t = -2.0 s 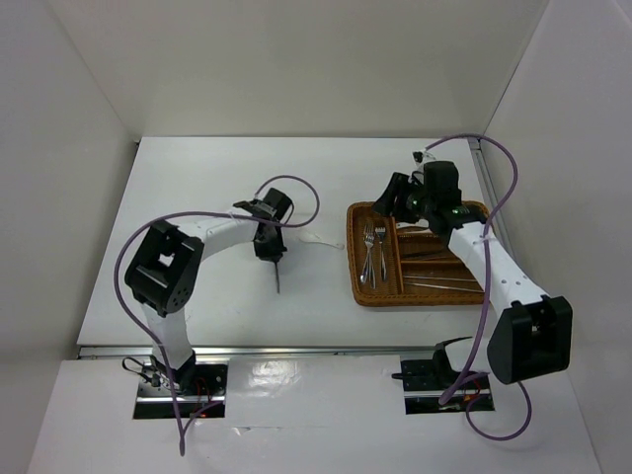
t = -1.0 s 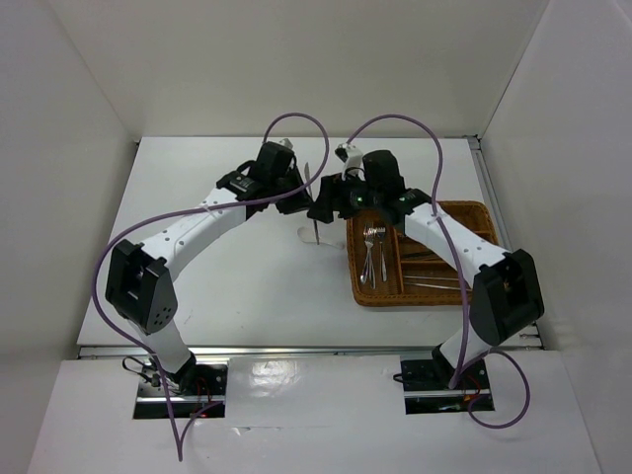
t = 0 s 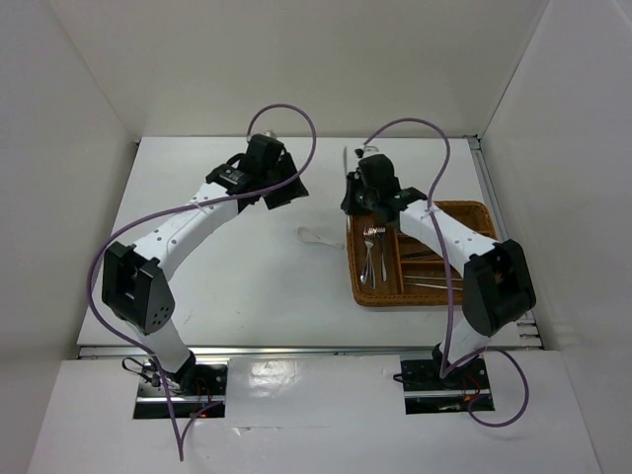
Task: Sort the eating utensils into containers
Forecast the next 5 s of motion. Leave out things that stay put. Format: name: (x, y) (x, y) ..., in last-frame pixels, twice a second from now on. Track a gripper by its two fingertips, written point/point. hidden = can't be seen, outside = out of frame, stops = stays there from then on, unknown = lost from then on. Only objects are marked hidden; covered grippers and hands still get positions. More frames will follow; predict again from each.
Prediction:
metal table knife: (347, 191) (388, 217) (429, 242) (439, 251) stops
robot's left gripper: (289, 200)/(306, 192) (256, 199)/(277, 187) (252, 202)/(273, 190) (251, 204)/(272, 192) (252, 206)/(272, 195) (265, 214)/(286, 205) (293, 230)/(312, 219) (291, 245)/(304, 236) (293, 232)/(303, 227) (297, 230)/(306, 227) (305, 227)/(307, 227)
robot's right gripper: (344, 205)/(347, 205) (436, 230)/(437, 232) (437, 247)/(438, 249) (431, 251)/(432, 253) (428, 253)/(429, 255) (425, 224)/(436, 243) (429, 205)/(445, 224) (425, 208)/(443, 225) (421, 206)/(439, 221) (418, 207)/(437, 222) (398, 196)/(416, 207)

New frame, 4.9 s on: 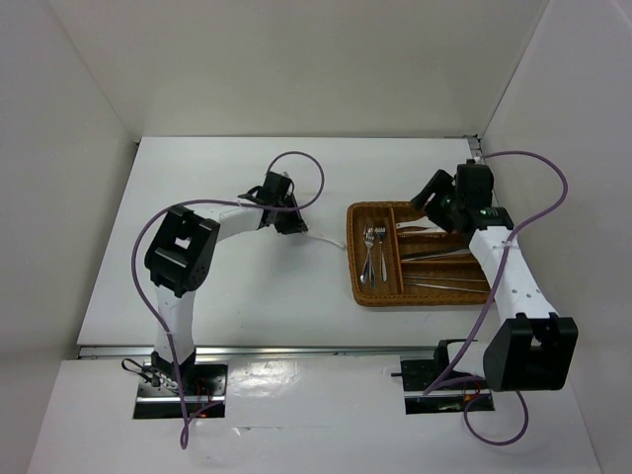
white ceramic soup spoon: (319, 236) (320, 219) (327, 209) (337, 203) (358, 205) (405, 220) (429, 228) stops
robot's left gripper: (303, 230)/(306, 229) (301, 223)/(302, 222) (315, 190)/(316, 190) (325, 191)/(326, 191) (315, 194)/(330, 193) (278, 186)/(295, 181) (269, 190)/(286, 184) (265, 188)/(282, 183) (263, 192)/(281, 187) (246, 184)/(266, 181) (227, 197)/(249, 195)
robot's right gripper: (411, 202)/(430, 217) (364, 201)/(384, 204) (331, 215)/(352, 209) (331, 216)/(345, 213) (347, 209)/(347, 209) (429, 223)/(429, 224) (428, 231)/(428, 232) (424, 224)/(426, 230) (417, 206)/(425, 225) (406, 173)/(430, 195) (406, 180)/(434, 194)

